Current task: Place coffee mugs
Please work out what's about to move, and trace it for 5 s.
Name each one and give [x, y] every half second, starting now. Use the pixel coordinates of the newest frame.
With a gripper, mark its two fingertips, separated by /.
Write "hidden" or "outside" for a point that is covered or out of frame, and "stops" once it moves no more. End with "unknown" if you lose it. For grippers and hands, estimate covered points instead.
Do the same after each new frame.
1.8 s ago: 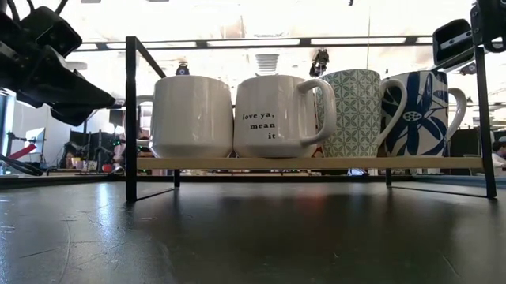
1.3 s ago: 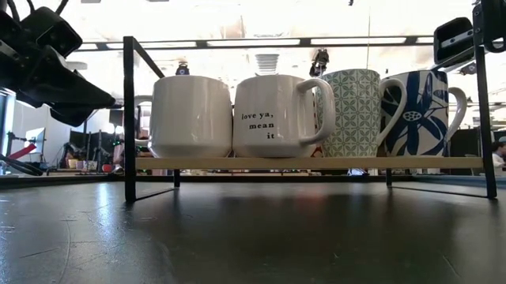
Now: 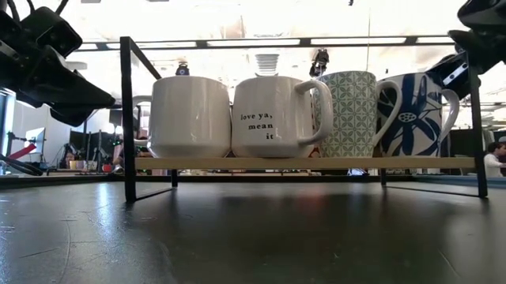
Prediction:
black metal rack with wooden shelf: [300, 135] [299, 135] [298, 136] [297, 136] [296, 136] [296, 136] [296, 136] [296, 136] [295, 136] [295, 136] [287, 137]
plain white mug: [187, 118] [188, 118] [189, 118] [188, 118] [186, 118] [185, 118] [185, 118] [185, 118] [185, 118] [184, 118] [176, 121]
white mug with black lettering: [278, 118] [279, 118] [279, 118] [278, 118] [276, 118] [275, 118] [275, 118] [275, 118] [275, 118] [274, 118] [259, 120]
green patterned mug: [349, 114] [348, 114] [347, 115] [346, 115] [345, 115] [345, 115] [345, 115] [345, 115] [344, 115] [344, 115] [332, 116]
blue floral mug: [412, 114] [409, 116] [407, 117] [407, 116] [406, 116] [406, 116] [406, 116] [405, 116] [405, 116] [405, 116] [395, 116]
left gripper: [115, 100]/[111, 103] [108, 93]/[110, 98] [103, 87]/[108, 94] [103, 86]/[109, 94] [104, 84]/[109, 92] [94, 70]/[105, 85] [81, 35]/[101, 56] [93, 12]/[111, 28] [111, 39]/[116, 54] [130, 67]/[120, 80] [121, 77]/[113, 86]
right gripper: [448, 32]/[459, 14] [438, 20]/[449, 6] [425, 17]/[435, 7] [433, 24]/[443, 14] [457, 16]/[473, 6] stops

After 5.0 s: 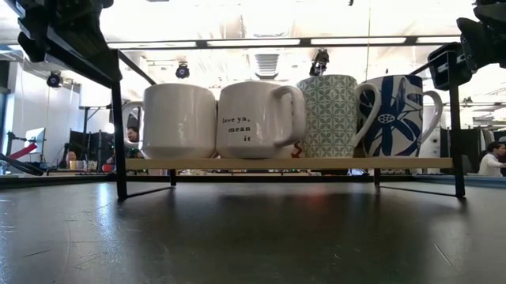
left gripper: [121, 77]/[113, 86] [112, 73]/[106, 81] [88, 70]/[84, 79] [67, 82]/[67, 94] [42, 92]/[50, 105] [36, 60]/[52, 72] [71, 36]/[87, 42] [73, 54]/[84, 32] [121, 51]/[115, 59] [130, 57]/[122, 60] [130, 57]/[123, 60]

